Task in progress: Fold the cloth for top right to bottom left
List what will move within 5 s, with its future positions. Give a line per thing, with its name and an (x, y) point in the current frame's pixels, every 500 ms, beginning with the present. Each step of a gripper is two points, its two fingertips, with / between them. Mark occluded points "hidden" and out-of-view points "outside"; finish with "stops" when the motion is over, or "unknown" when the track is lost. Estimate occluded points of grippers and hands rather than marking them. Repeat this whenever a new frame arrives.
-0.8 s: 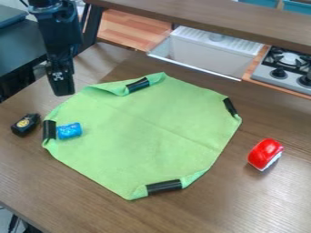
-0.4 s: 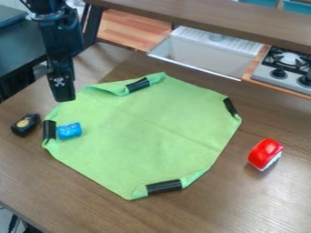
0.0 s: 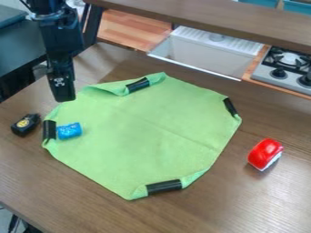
green cloth with black taped corners: (142, 133) (142, 133) (142, 133) (142, 133) (142, 133) (142, 133) (142, 133) (141, 133) (140, 133) (133, 135) (122, 136)
black robot gripper: (66, 101)/(64, 84) (117, 101)/(105, 79) (165, 100)/(142, 82) (207, 101)/(178, 87) (223, 106)/(194, 93) (234, 113)/(204, 100) (245, 119)/(214, 106) (240, 117)/(217, 107) (226, 109)/(215, 104) (196, 104)/(190, 101) (146, 105)/(140, 102)

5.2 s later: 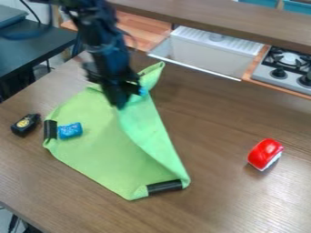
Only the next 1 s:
green cloth with black taped corners: (118, 136) (104, 140) (89, 143)
black robot gripper: (121, 108)/(114, 105) (86, 109)/(75, 107) (51, 111)/(36, 109)

